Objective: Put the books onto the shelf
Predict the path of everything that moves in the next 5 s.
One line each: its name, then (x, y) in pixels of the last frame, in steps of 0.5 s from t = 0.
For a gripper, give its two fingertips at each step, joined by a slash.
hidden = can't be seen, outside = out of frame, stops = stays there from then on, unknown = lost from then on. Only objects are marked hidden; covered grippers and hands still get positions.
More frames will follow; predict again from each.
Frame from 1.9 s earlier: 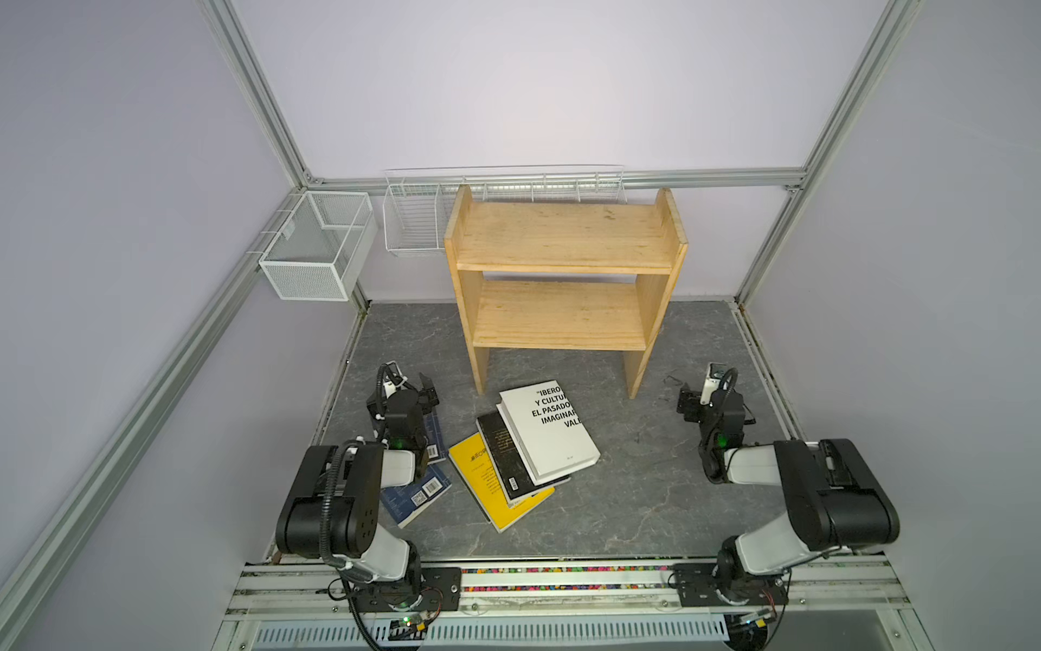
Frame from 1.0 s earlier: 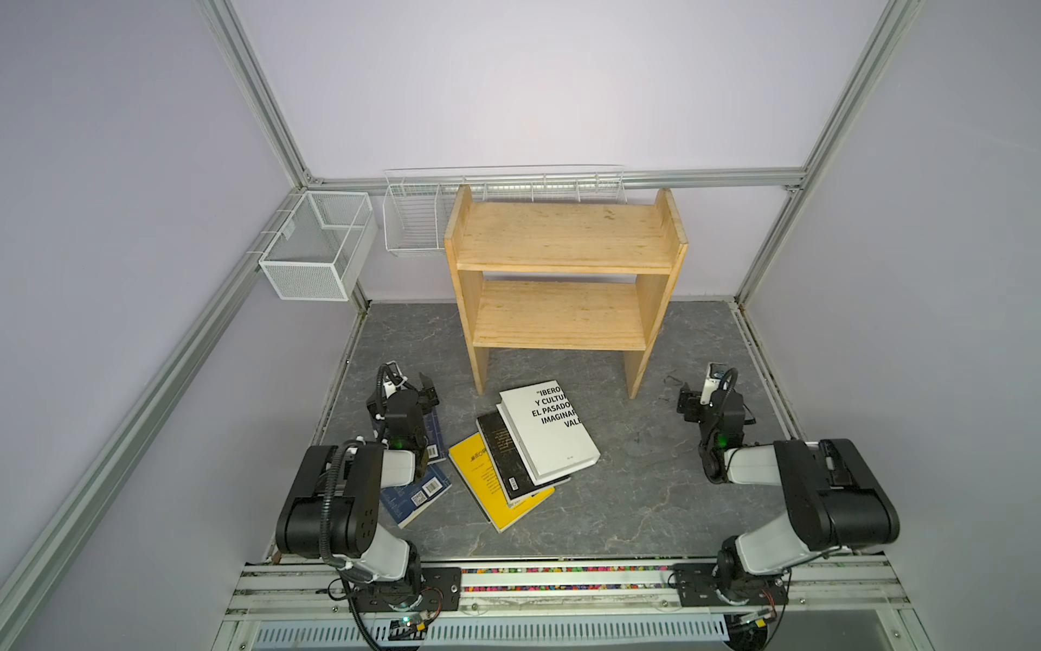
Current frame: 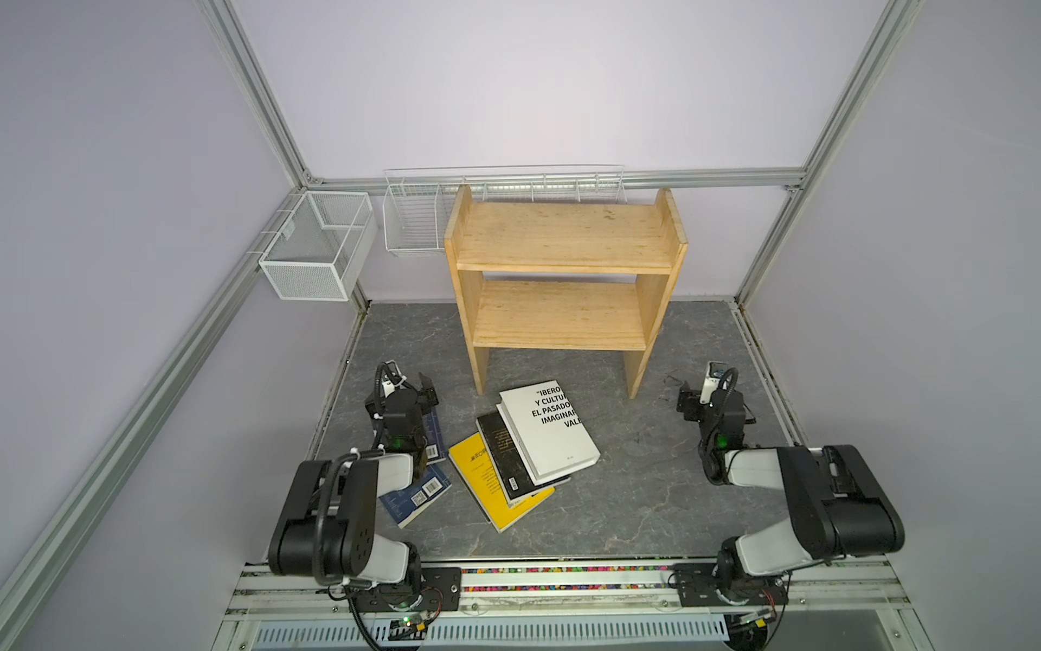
white book with black lettering: (548, 431) (548, 431) (548, 431) (548, 431) (548, 431) (548, 431) (544, 430) (526, 432) (514, 430) (507, 426) (503, 423)
robot's left gripper: (378, 389)/(420, 376) (388, 370)/(427, 350) (472, 440)/(495, 415) (486, 422)/(514, 401) (488, 437)/(524, 422) (488, 449)/(525, 435) (489, 451)/(523, 435) (485, 450)/(515, 430) (482, 447)/(511, 427) (480, 438)/(503, 420) (485, 439)/(501, 424)
robot's right gripper: (686, 384)/(723, 388) (681, 357)/(718, 366) (611, 424)/(644, 430) (593, 413)/(626, 420) (560, 432)/(588, 430) (567, 423)/(594, 421) (554, 422)/(578, 421) (532, 428)/(555, 423) (520, 427)/(543, 423) (513, 428)/(535, 425) (510, 426)/(531, 423)

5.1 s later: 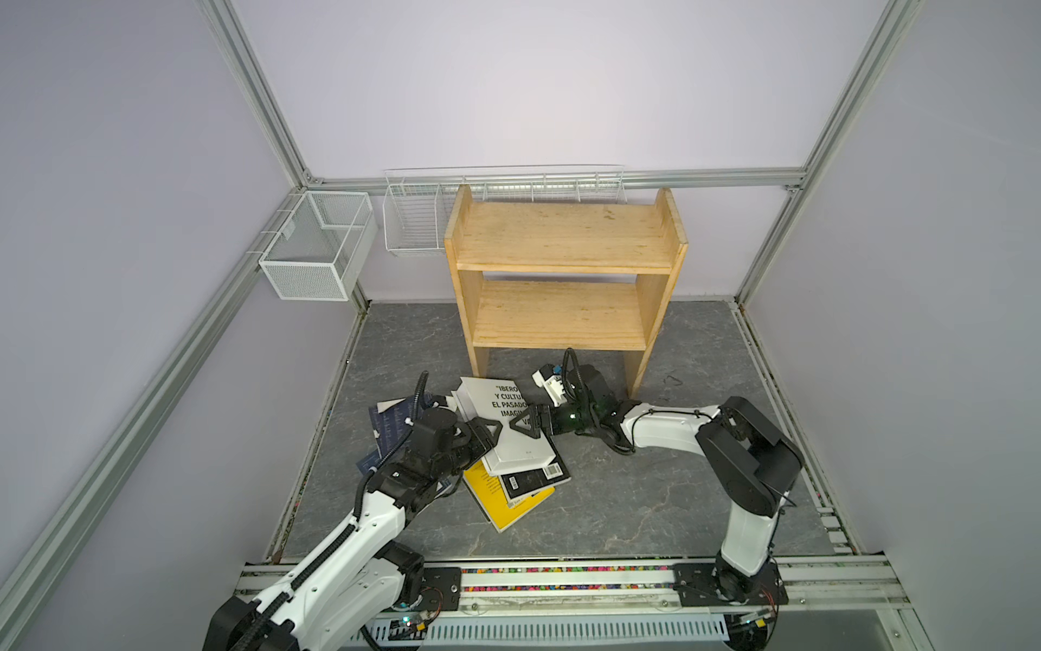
white book with black lettering: (503, 423) (503, 420) (502, 407) (508, 417) (511, 423) (510, 425) (510, 427) (511, 423) (528, 396) (560, 368) (547, 344)
robot's left gripper: (485, 439)/(501, 425) (485, 436)/(498, 425) (476, 418)/(488, 403) (485, 429)/(496, 410) (486, 434)/(497, 414) (487, 430)/(499, 410) (487, 432)/(498, 412) (476, 422)/(500, 388) (438, 393)/(466, 361) (432, 352)/(457, 327) (438, 345)/(464, 322)
robot's right gripper: (510, 426)/(531, 422) (511, 423)/(533, 419) (529, 397)/(555, 377) (525, 471)/(545, 428) (523, 470)/(540, 426) (512, 461)/(529, 421) (516, 450)/(525, 428) (517, 444)/(527, 425) (540, 415)/(555, 401) (576, 373)/(590, 372) (569, 347)/(577, 355)

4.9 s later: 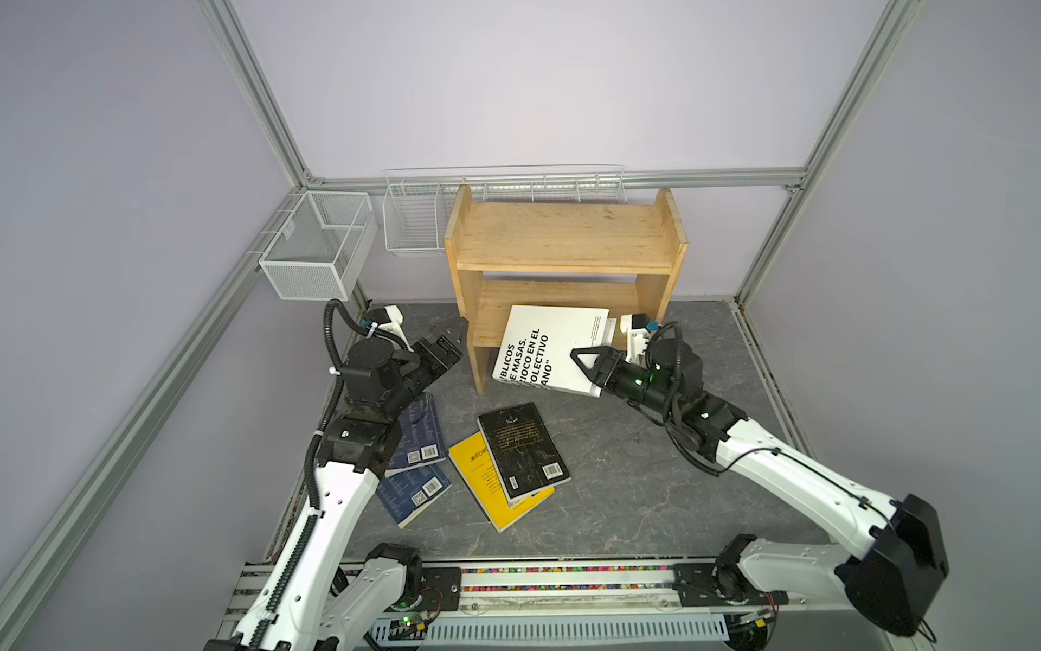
white book with black lettering: (550, 348) (536, 326) (527, 312) (530, 319) (532, 322) (524, 321) (525, 316) stops
robot's left gripper: (439, 344)/(464, 321) (435, 354)/(461, 332) (434, 363)/(461, 341) (434, 365)/(461, 342) (440, 368)/(475, 356) (446, 357)/(480, 349) (449, 356)/(477, 348) (449, 353)/(478, 345) (446, 353)/(477, 345) (436, 356)/(472, 346) (441, 392)/(476, 380)
robot's right gripper: (572, 353)/(580, 359) (559, 325)/(564, 335) (551, 311)/(555, 322) (552, 313)/(571, 332) (570, 322)/(590, 330) (558, 317)/(573, 323) (556, 311)/(572, 317) (556, 307)/(572, 314) (553, 302)/(570, 310) (556, 302)/(583, 311) (555, 340)/(586, 338)

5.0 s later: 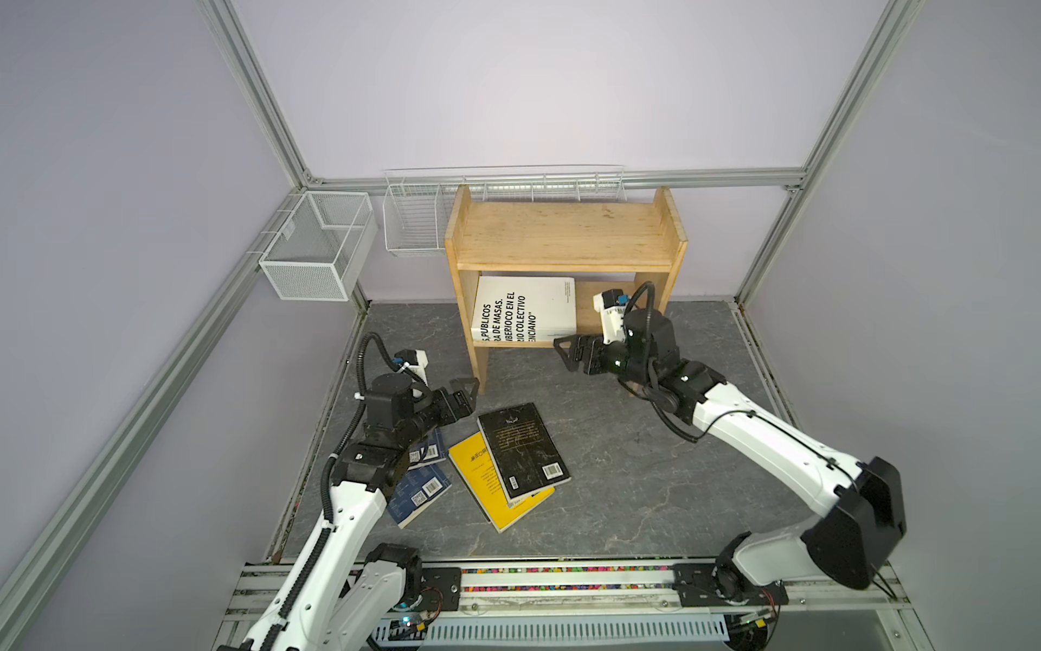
black book: (522, 452) (522, 452) (520, 452) (519, 451) (516, 452) (513, 450) (513, 444) (513, 438) (514, 432) stops
robot's left gripper: (441, 392)/(476, 380) (467, 453)/(492, 432) (481, 463)/(506, 440) (492, 448)/(512, 428) (488, 448)/(501, 431) (488, 453)/(496, 440) (493, 439)/(495, 434) (484, 425)/(486, 419) (491, 422)/(492, 415) (492, 417)/(494, 411) (492, 413)/(493, 406)
robot's right gripper: (555, 340)/(586, 338) (557, 423)/(590, 417) (537, 438)/(560, 436) (525, 429)/(543, 429) (519, 430)/(536, 431) (516, 432)/(532, 434) (520, 405)/(550, 397) (534, 442)/(558, 406) (534, 481)/(552, 435) (519, 472)/(536, 434) (522, 444)/(528, 433)

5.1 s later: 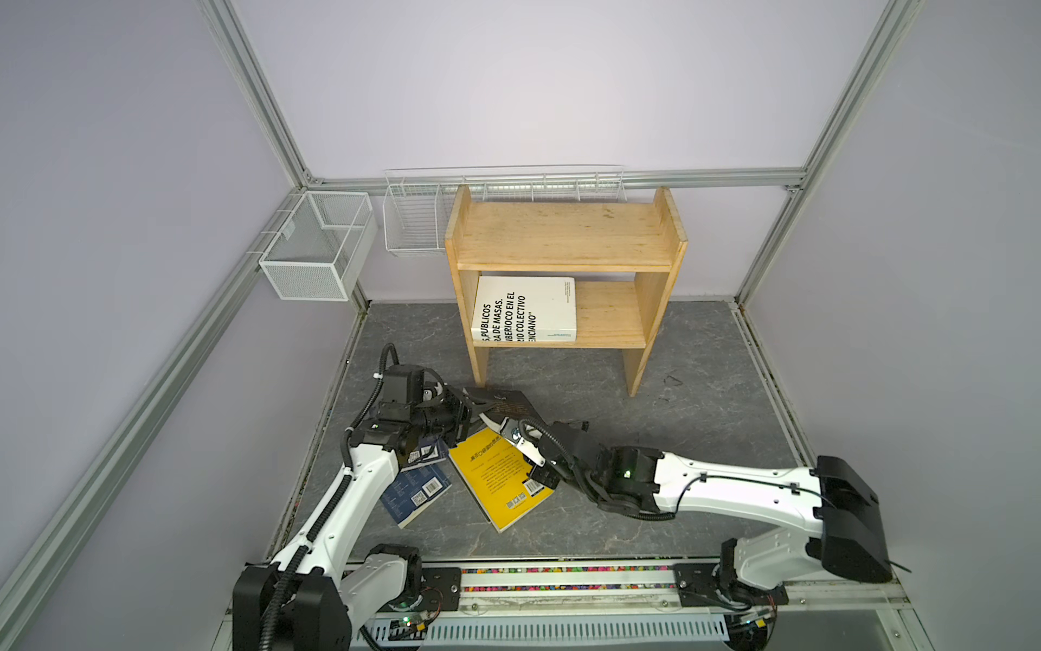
black book: (517, 425) (530, 413) (530, 361) (615, 480) (669, 513) (669, 513) (669, 511) (667, 501) (656, 467) (653, 463) (650, 460)
robot's left gripper: (491, 413)/(493, 404) (474, 404)/(485, 377) (451, 374)/(467, 366) (447, 362)/(459, 353) (560, 414)/(589, 418) (606, 469)/(638, 498) (636, 512)/(662, 562) (644, 500)/(667, 547) (588, 452)/(620, 486) (594, 445)/(627, 456) (600, 455)/(630, 464)
robot's right gripper: (522, 443)/(527, 432) (537, 411)/(542, 407) (557, 346)/(559, 342) (566, 294)/(568, 292) (567, 277)/(576, 272) (653, 294)/(695, 299) (715, 332)/(760, 347) (728, 344)/(774, 360) (703, 385)/(745, 401) (682, 423)/(717, 443) (662, 434)/(696, 456)

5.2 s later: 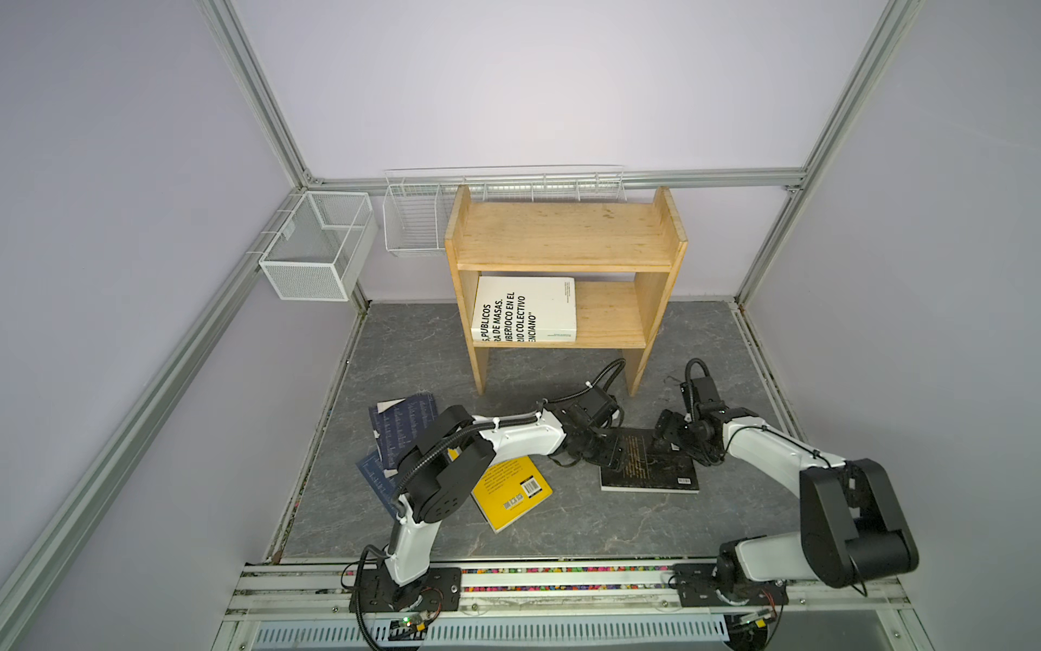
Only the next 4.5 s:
black book: (649, 459) (615, 459) (554, 439) (539, 432) (538, 431) (527, 437) (512, 444) (504, 448) (503, 443) (496, 429)
robot's left gripper: (601, 455)/(630, 463) (582, 442)/(614, 451) (573, 433)/(607, 442) (486, 437)/(526, 433) (485, 446)/(520, 429) (489, 446)/(515, 420) (477, 452)/(500, 424) (482, 446)/(489, 439) (479, 428)/(484, 423) (480, 420)/(485, 416)
robot's right gripper: (655, 432)/(688, 451) (618, 435)/(651, 447) (562, 428)/(591, 437) (561, 431)/(592, 435) (544, 404)/(578, 397) (524, 415)/(551, 406) (499, 433)/(521, 427) (499, 435)/(520, 430) (509, 416)/(538, 397) (503, 481)/(527, 438)

